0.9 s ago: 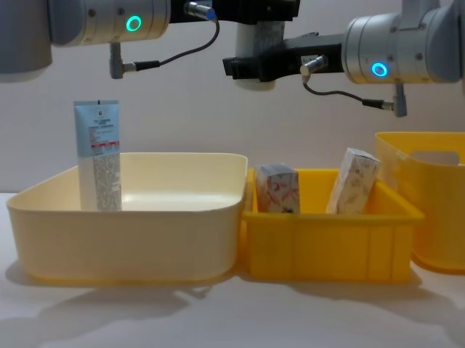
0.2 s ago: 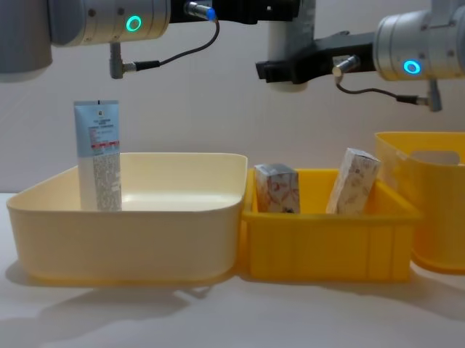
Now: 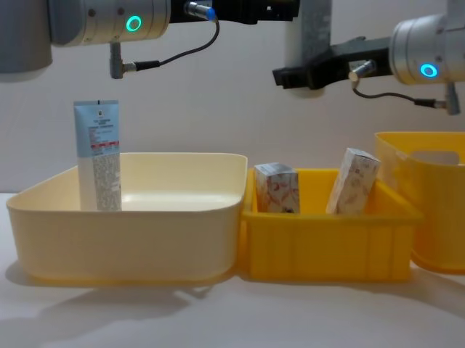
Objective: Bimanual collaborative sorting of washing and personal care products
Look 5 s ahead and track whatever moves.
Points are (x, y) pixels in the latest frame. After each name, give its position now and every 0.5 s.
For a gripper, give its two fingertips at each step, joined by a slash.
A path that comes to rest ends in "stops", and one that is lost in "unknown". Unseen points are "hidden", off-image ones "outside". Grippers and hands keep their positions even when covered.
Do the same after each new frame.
blue and white tube: (308, 33) (352, 32) (422, 4) (429, 19) (435, 34) (442, 49) (438, 66) (434, 84) (432, 98) hidden hidden
right gripper: (284, 80)/(275, 77) (328, 80)/(319, 78) (400, 51)/(391, 49) (409, 65)/(402, 63) (418, 79)/(412, 77) (427, 94)/(423, 91) (434, 105)/(430, 102) (441, 116)/(437, 113) (447, 125)/(443, 122) stops

